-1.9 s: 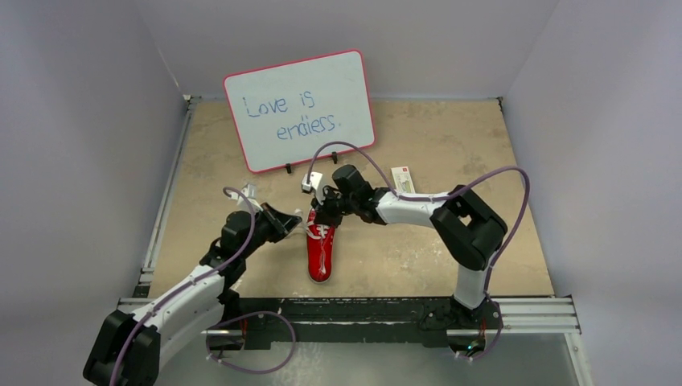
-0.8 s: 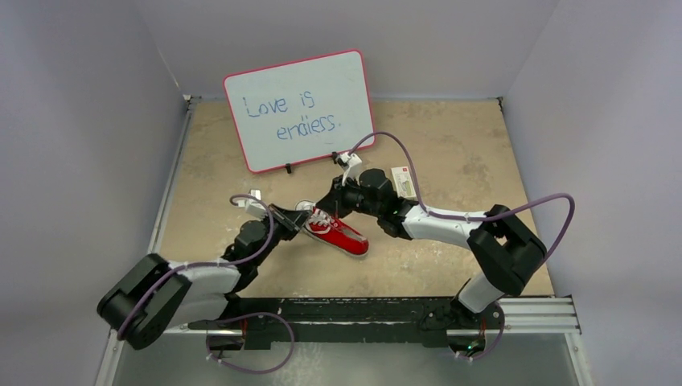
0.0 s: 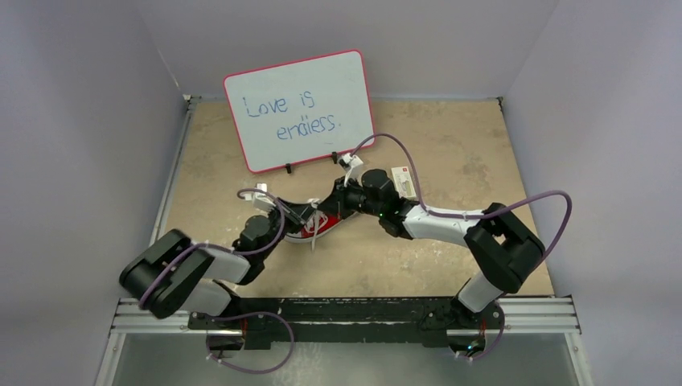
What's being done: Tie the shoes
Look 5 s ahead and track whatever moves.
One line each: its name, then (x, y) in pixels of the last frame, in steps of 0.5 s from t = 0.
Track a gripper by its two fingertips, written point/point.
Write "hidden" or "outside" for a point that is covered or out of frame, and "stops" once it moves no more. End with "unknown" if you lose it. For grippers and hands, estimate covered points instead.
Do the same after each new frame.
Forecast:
robot's left gripper: (317, 204)/(318, 203) (312, 211)/(312, 210) (312, 211)/(313, 210) (321, 206)/(322, 206) (329, 209)/(329, 209) (326, 208)/(327, 207) (327, 208)/(327, 208) (328, 208)/(328, 207) (328, 205)/(328, 205) (321, 212)/(325, 209) (317, 236)/(327, 232)
robot's right gripper: (318, 206)/(318, 206) (330, 184)/(339, 176) (341, 196)/(345, 193) (349, 217)/(354, 216) (339, 209)/(343, 208) (334, 210)/(336, 209) (334, 213)/(334, 213) (326, 213)/(328, 212) (325, 211)/(326, 210) (330, 207)/(330, 207) (335, 205)/(335, 205)

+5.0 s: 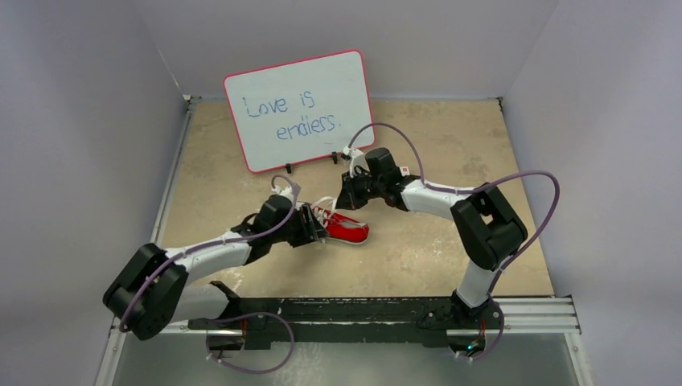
red sneaker with white laces: (331, 227) (336, 222) (348, 208) stops
robot's left gripper: (318, 237)/(328, 233) (327, 236)/(330, 236) (330, 219)/(331, 220) (315, 216)/(316, 217) (277, 236)/(278, 235) (266, 234)/(267, 233) (253, 234)/(255, 232) (239, 222)/(258, 206) (300, 216)/(318, 217) (315, 205)/(332, 209) (323, 207)/(335, 215)
robot's right gripper: (335, 205)/(335, 205) (336, 204)/(336, 204) (350, 218)/(350, 218) (359, 197)/(359, 197) (426, 191)/(426, 191) (447, 183)/(447, 183) (440, 185)/(440, 185) (415, 178)/(435, 179) (363, 207)/(374, 209) (358, 213)/(367, 220) (385, 182)/(401, 180)

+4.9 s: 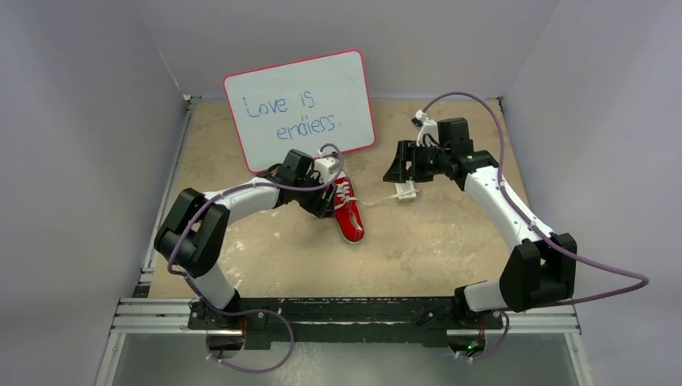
robot's left gripper: (323, 207)/(335, 214) (324, 213)/(332, 220) (327, 217)/(329, 218) (328, 209)/(329, 209) (331, 203)/(332, 203) (333, 200)/(334, 200) (332, 204)/(333, 204) stops
robot's right gripper: (384, 179)/(400, 177) (389, 183)/(403, 171) (381, 202)/(386, 187) (386, 199)/(389, 189) (388, 195)/(388, 195) (371, 199)/(371, 199) (360, 219)/(360, 219) (373, 229)/(385, 224) (388, 250)/(392, 235) (385, 238)/(385, 238) (370, 217)/(370, 217)

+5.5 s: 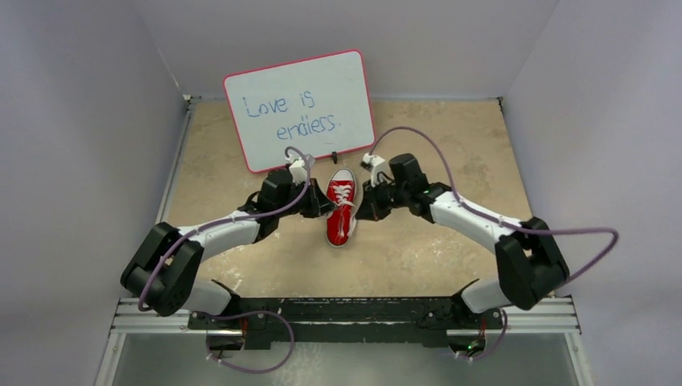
robot's right gripper: (356, 215)/(356, 215) (362, 149)/(362, 149) (315, 176)/(315, 176) (305, 204)/(305, 204) (301, 205)/(307, 206) (343, 167)/(355, 169) (338, 228)/(351, 223) (309, 233)/(322, 227) (307, 229)/(319, 229) (312, 228)/(322, 229) (328, 236)/(328, 236)

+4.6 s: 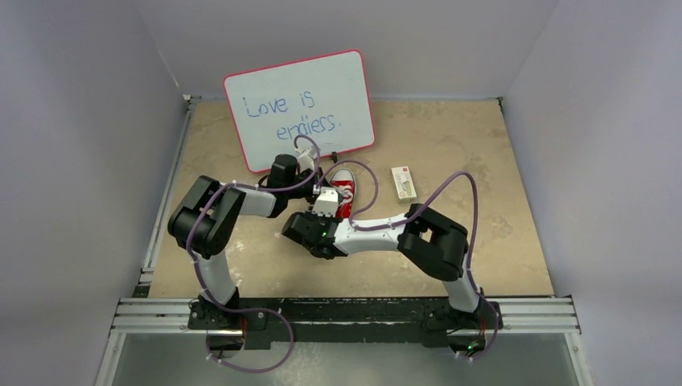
robot's left gripper: (342, 197)/(343, 197) (342, 198)/(343, 197) (344, 188)/(344, 188) (344, 189)/(344, 189) (339, 190)/(340, 190) (337, 190)/(338, 190) (337, 193)/(338, 193) (337, 193)/(337, 193) (337, 191)/(337, 191) (334, 196)/(335, 196) (327, 205)/(327, 204)
robot's right gripper: (315, 227)/(320, 228) (332, 227)/(332, 227) (351, 224)/(351, 224) (364, 241)/(364, 241) (368, 246)/(368, 246) (355, 227)/(363, 219) (348, 221)/(350, 216) (344, 217)/(346, 213) (345, 218)/(345, 218) (347, 208)/(347, 208) (347, 208)/(347, 208)

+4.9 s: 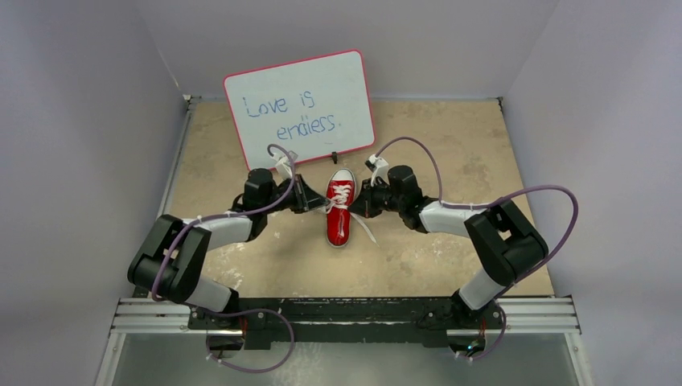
robot's left gripper: (328, 201)/(329, 200) (323, 217)/(324, 217) (311, 225)/(323, 222) (324, 192)/(335, 194) (335, 197)/(340, 198) (336, 198)/(337, 198) (339, 193)/(339, 193) (336, 197)/(339, 197) (335, 202)/(339, 204) stops

